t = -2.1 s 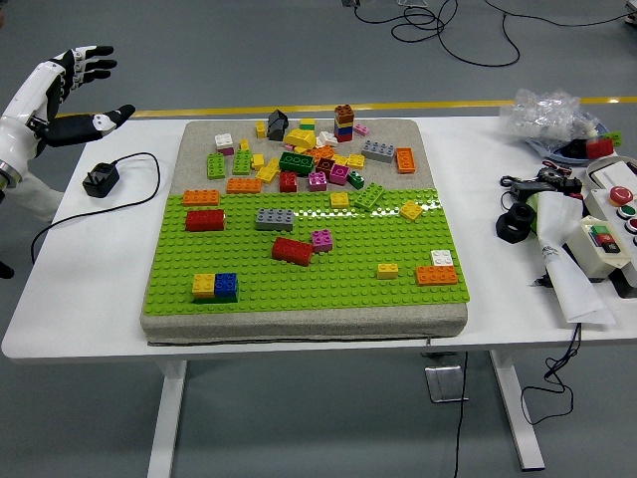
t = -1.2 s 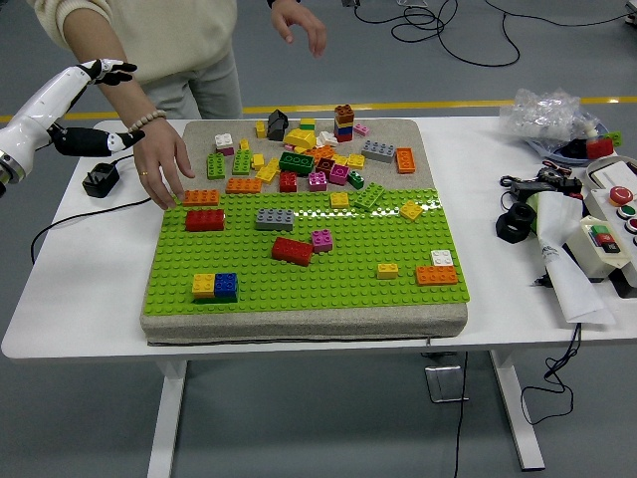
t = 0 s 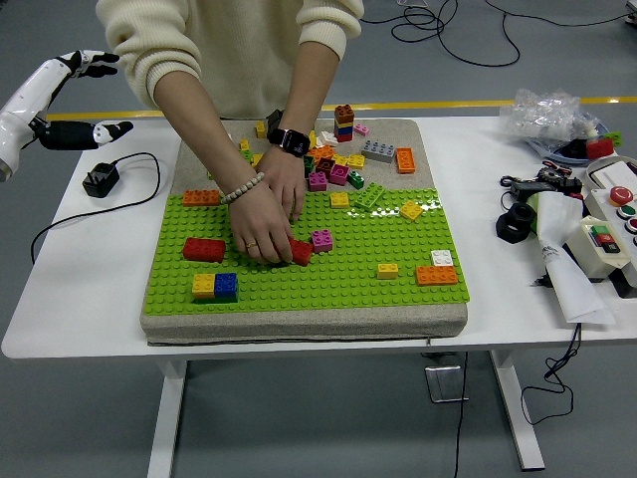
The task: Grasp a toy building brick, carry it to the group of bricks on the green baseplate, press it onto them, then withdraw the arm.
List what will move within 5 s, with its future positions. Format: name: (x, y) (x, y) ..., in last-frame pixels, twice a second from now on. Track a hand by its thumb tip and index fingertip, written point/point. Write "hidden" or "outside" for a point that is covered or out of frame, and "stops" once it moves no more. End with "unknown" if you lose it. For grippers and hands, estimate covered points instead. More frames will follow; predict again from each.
long red brick: (293, 250) (221, 223) (199, 221) stops
long grey brick: (267, 220) (251, 220) stops
small magenta brick: (321, 240) hidden (244, 251) stops
white and black robot hand: (131, 124)/(116, 71) (130, 126)/(116, 74) (130, 128)/(117, 77) (138, 139)/(127, 93) (152, 157)/(144, 117) (177, 191)/(174, 160) (193, 216)/(194, 194) (201, 236)/(204, 217) (204, 245)/(208, 225) (206, 257)/(211, 230) (204, 259)/(211, 231)
human hand (bead bracelet) on the left: (292, 239)/(290, 261) (219, 210)/(216, 231) (199, 207)/(192, 230) (192, 145)/(193, 175) (176, 42)/(196, 83) (113, 45)/(113, 65) (102, 52)/(97, 74) (124, 42)/(120, 60) outside outside outside
human hand (black watch) on the right: (261, 202)/(273, 219) (278, 217)/(281, 236) (254, 230)/(253, 254) (286, 169)/(291, 188) (359, 66)/(374, 75) (303, 35)/(306, 45) (290, 48)/(293, 58) outside outside outside outside

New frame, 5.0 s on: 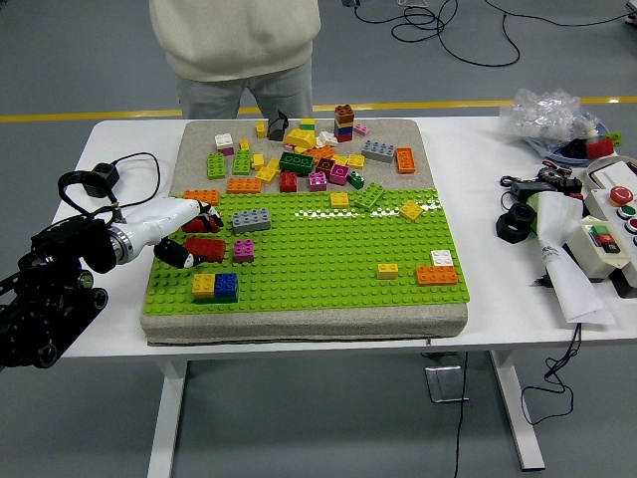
long red brick: (204, 250) (204, 250) (204, 250) (204, 250) (204, 251) (202, 242) (199, 231) (198, 222) (199, 225) (204, 240) (212, 259)
white and black robot hand: (204, 259)/(211, 231) (202, 263)/(208, 235) (200, 265)/(207, 236) (202, 264)/(207, 237) (203, 260)/(206, 239) (202, 251)/(203, 230) (199, 240)/(200, 219) (198, 232)/(199, 210) (199, 235)/(201, 213) (204, 250)/(208, 229) (211, 271)/(219, 251)

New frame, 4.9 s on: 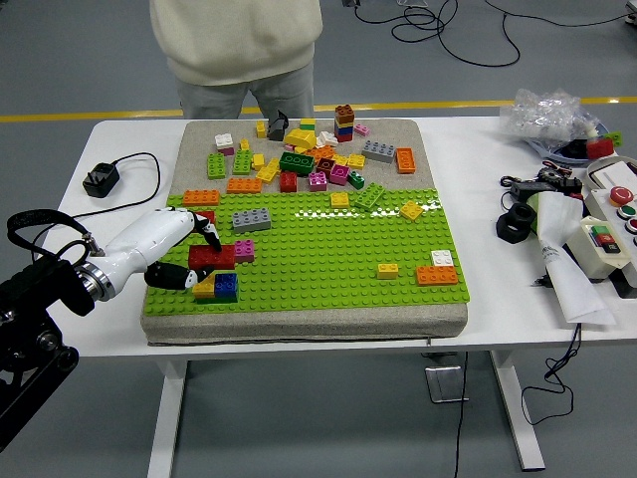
long red brick: (212, 257) (213, 271) (210, 275) stops
white and black robot hand: (211, 269)/(219, 249) (213, 283)/(221, 262) (211, 286)/(218, 265) (211, 288)/(220, 268) (211, 289)/(217, 268) (211, 291)/(213, 265) (214, 291)/(219, 255) (215, 291)/(220, 250) (214, 288)/(219, 245) (214, 286)/(219, 243) (212, 293)/(218, 249)

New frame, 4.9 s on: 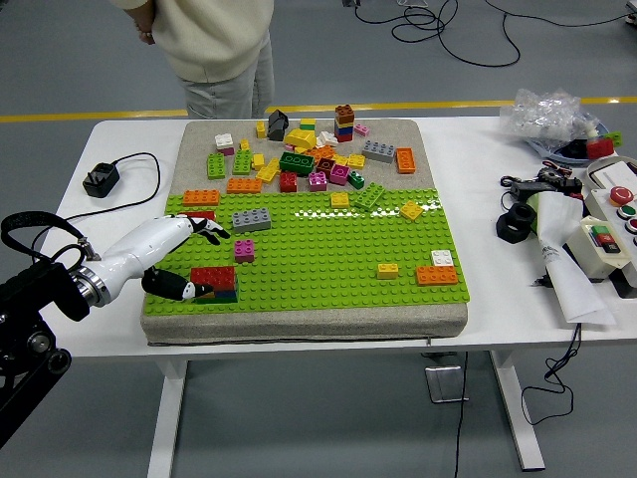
white and black robot hand: (212, 289)/(218, 244) (211, 312)/(216, 270) (211, 311)/(211, 272) (215, 312)/(215, 275) (216, 312)/(215, 275) (216, 311)/(215, 275) (217, 310)/(216, 275) (216, 310)/(216, 276) (215, 302)/(215, 267) (216, 265)/(214, 229) (213, 231)/(210, 189)
human hand (bead bracelet) on the left: (153, 35)/(150, 43) (161, 6)/(158, 11) outside outside outside outside outside outside outside outside outside

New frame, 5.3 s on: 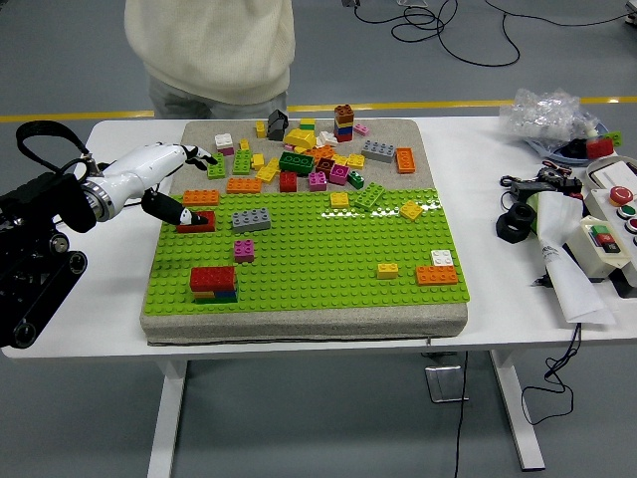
long red brick: (195, 221) (195, 221) (195, 222) (194, 232) (193, 236) (193, 236) (193, 236) (193, 236) (195, 234) (196, 235) (194, 225)
white and black robot hand: (208, 220)/(206, 168) (194, 220)/(201, 171) (184, 237)/(188, 201) (185, 240)/(187, 210) (182, 244)/(186, 214) (184, 243)/(188, 213) (188, 247)/(191, 217) (188, 251)/(190, 223) (191, 244)/(189, 222) (192, 243)/(188, 223) (190, 233)/(187, 214)
human hand (black watch) on the right: outside (255, 100)/(261, 122) (209, 211)/(208, 230) (211, 218)/(210, 236) (227, 178)/(231, 196) (282, 61)/(288, 70) outside outside outside outside outside

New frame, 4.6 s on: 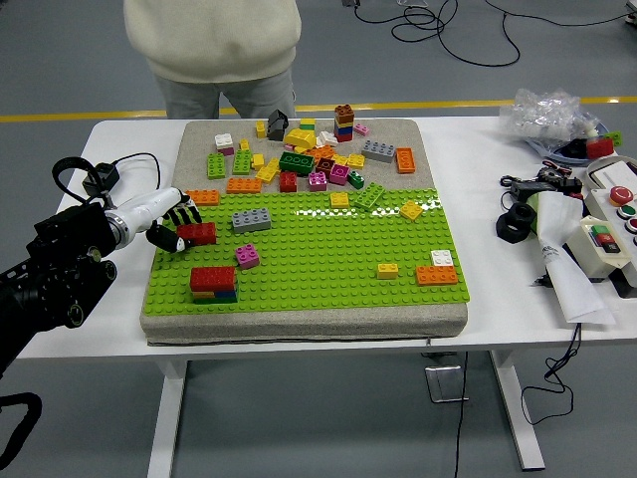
long red brick: (196, 235) (194, 222) (193, 219) (192, 215) (187, 212) (180, 220) (187, 239) (200, 258) (209, 266) (212, 270) (211, 272)
white and black robot hand: (192, 243)/(188, 223) (190, 231)/(186, 212) (188, 228)/(185, 208) (187, 224)/(184, 204) (182, 222)/(181, 203) (176, 230)/(178, 211) (182, 250)/(186, 230) (193, 269)/(198, 249) (201, 278)/(207, 257) (204, 282)/(210, 261) (204, 283)/(210, 263)

